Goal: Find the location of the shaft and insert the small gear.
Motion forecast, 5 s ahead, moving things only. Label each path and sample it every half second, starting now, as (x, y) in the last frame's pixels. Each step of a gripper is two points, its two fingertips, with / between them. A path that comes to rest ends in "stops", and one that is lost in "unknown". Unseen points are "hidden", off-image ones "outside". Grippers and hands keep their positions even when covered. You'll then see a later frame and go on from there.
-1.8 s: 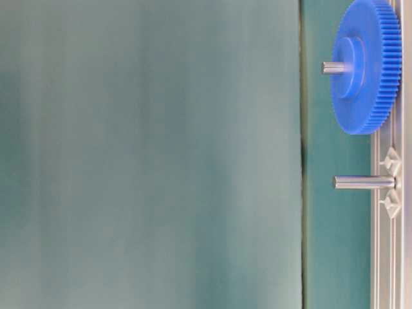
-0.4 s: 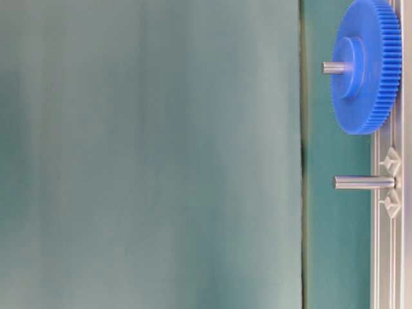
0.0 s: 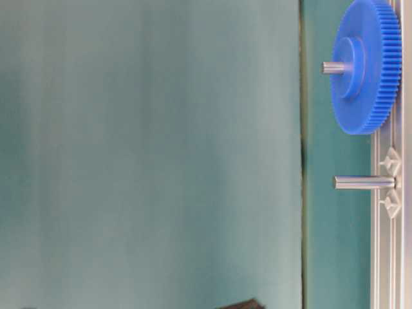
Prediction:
robot's left gripper: (247, 306)/(247, 308) (294, 277)/(295, 279) (353, 252)/(355, 254) (398, 236)/(402, 238) outside outside outside outside outside outside outside

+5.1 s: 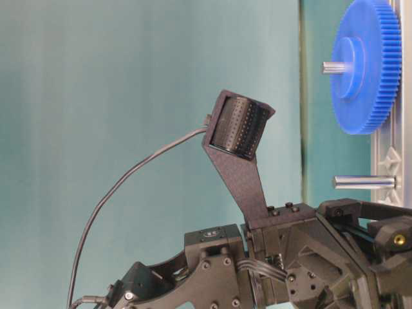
small blue gear: hidden hidden (391, 231) (322, 206) (282, 189) (297, 187) (321, 181) (333, 177) (332, 181) stops
robot's left gripper: outside outside (345, 206)/(383, 233) (258, 181)/(275, 194) (246, 176)/(262, 188) (265, 174)/(284, 185) (283, 166)/(304, 177) (299, 163)/(322, 172) (297, 173)/(319, 182) (294, 174)/(316, 184) (296, 171)/(317, 179)

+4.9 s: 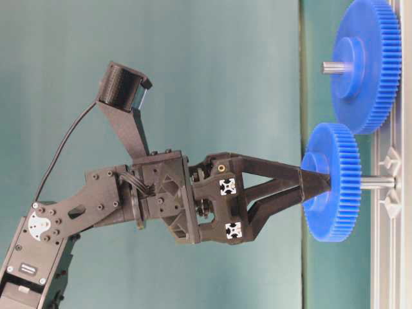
small blue gear: (332, 182) (332, 183) (332, 182) (377, 183) stops
robot's left gripper: (296, 170)/(317, 178) (296, 173)/(318, 181) (294, 171)/(315, 175) (278, 168)/(303, 173) (282, 168)/(309, 176) (278, 169)/(305, 177) (257, 182)/(279, 192) (233, 188)/(250, 200) (226, 188)/(242, 201) (220, 189)/(235, 201) (220, 188)/(235, 201)

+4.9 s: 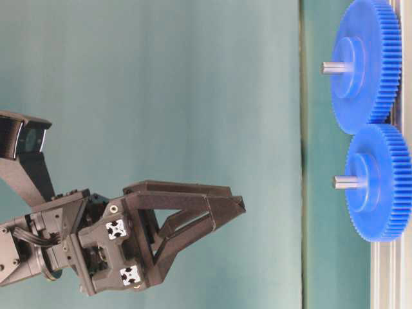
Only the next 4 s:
robot's left gripper: (220, 189)/(235, 201) (220, 188)/(234, 201) (220, 189)/(235, 201) (220, 189)/(235, 201) (225, 188)/(240, 201) (226, 188)/(242, 201) (226, 187)/(241, 200) (234, 184)/(251, 195) (230, 179)/(246, 188)

